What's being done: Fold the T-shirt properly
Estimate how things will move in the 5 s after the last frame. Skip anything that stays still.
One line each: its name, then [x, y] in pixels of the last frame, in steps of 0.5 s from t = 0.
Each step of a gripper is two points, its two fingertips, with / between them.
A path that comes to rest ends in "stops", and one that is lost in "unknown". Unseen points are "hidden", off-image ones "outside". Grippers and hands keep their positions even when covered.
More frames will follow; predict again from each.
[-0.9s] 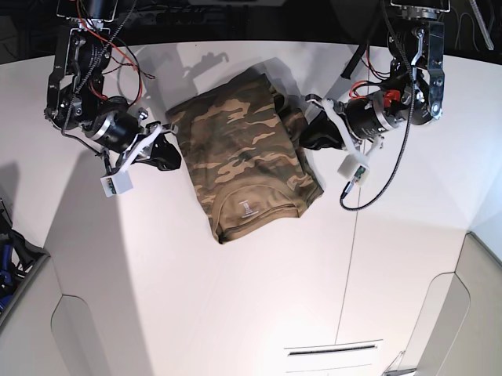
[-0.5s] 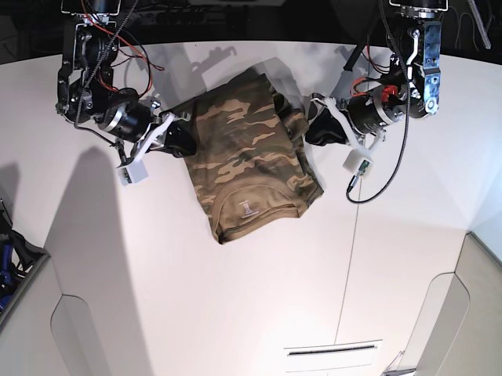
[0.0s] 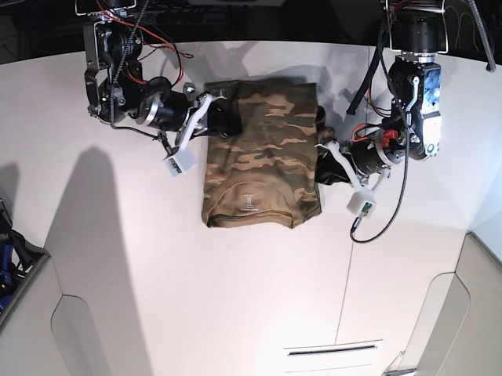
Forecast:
camouflage T-shirt: [263, 154] [266, 153] [269, 152] [272, 152] [273, 155] stops
robot's left gripper: [314, 180]/[310, 178] [346, 197]/[342, 195] [355, 185]/[351, 181] [338, 143]/[335, 141] [348, 140]/[344, 139] [378, 155]/[375, 154] [334, 130]/[331, 129] [343, 132]/[340, 130] [399, 98]/[396, 97] [408, 4]/[405, 3] outside
robot's right gripper: [236, 131]/[236, 131] [232, 130]/[232, 130] [213, 156]/[213, 156] [282, 149]/[282, 149] [284, 145]/[284, 145] [313, 185]/[313, 186] [325, 156]/[325, 156] [336, 190]/[336, 190] [269, 136]/[269, 136] outside outside

